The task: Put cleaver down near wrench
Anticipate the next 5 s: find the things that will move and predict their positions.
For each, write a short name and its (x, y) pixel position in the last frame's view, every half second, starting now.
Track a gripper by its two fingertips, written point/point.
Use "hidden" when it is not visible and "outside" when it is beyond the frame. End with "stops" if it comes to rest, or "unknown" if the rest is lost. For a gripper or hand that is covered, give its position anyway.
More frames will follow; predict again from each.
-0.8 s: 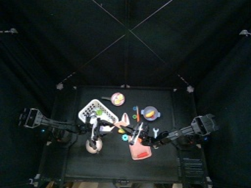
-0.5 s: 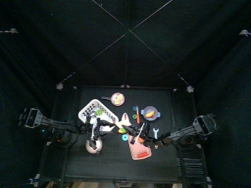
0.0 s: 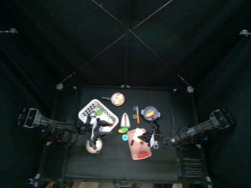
toy cleaver with black handle: (136, 137) (149, 142) (151, 144) (154, 145) (155, 145) (153, 142) (152, 142) stops
robot's right gripper: (137, 135)/(138, 135) (150, 140)/(150, 140) (154, 142)/(155, 142) (156, 144)/(156, 144) (157, 145)/(158, 144) (155, 141)/(155, 141) (151, 142)/(152, 142) (151, 140)/(152, 140) (150, 140)/(153, 139) (149, 140)/(152, 139) (151, 137)/(154, 137)

